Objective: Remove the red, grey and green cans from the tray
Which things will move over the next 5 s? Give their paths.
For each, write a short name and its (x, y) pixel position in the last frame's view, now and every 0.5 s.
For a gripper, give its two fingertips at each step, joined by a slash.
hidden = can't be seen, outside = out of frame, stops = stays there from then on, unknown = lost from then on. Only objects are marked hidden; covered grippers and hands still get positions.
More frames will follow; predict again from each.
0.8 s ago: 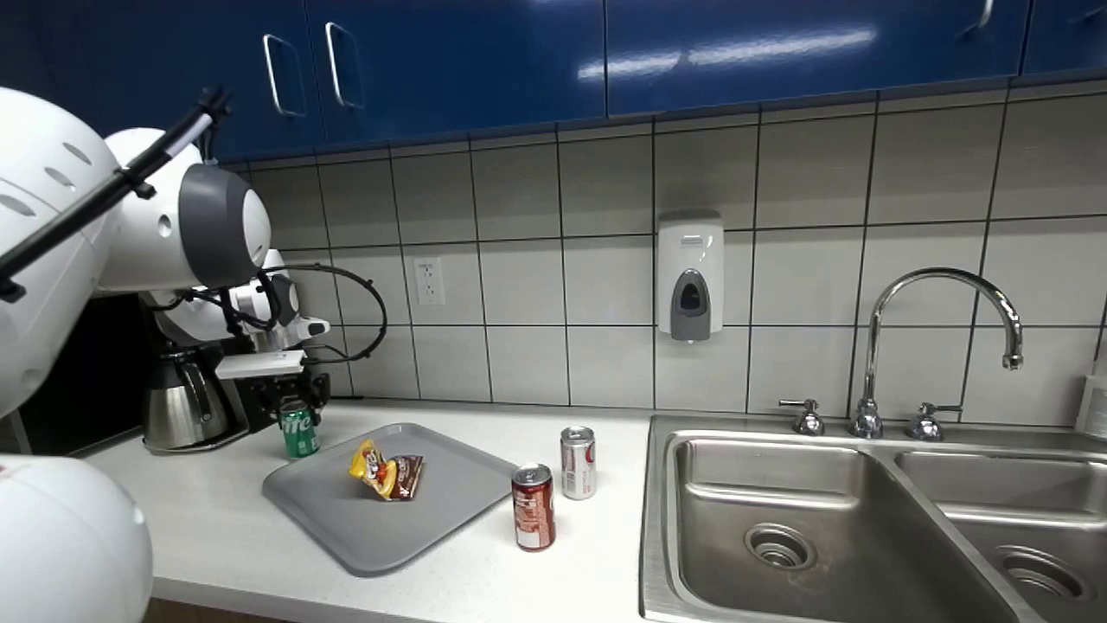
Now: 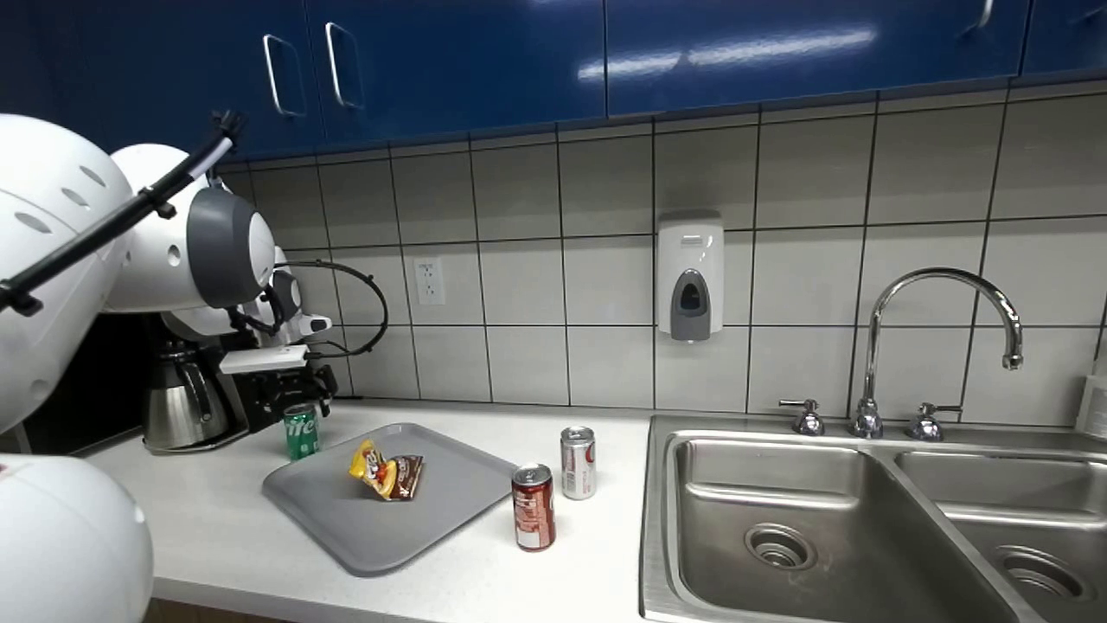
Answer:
gripper: (326, 413)/(282, 420) (330, 407)/(286, 413) (340, 394)/(297, 401) (339, 390)/(295, 397) (342, 391)/(297, 398) (346, 392)/(300, 399) (353, 401)/(305, 408) (355, 407)/(305, 414) (359, 409)/(308, 417) stops

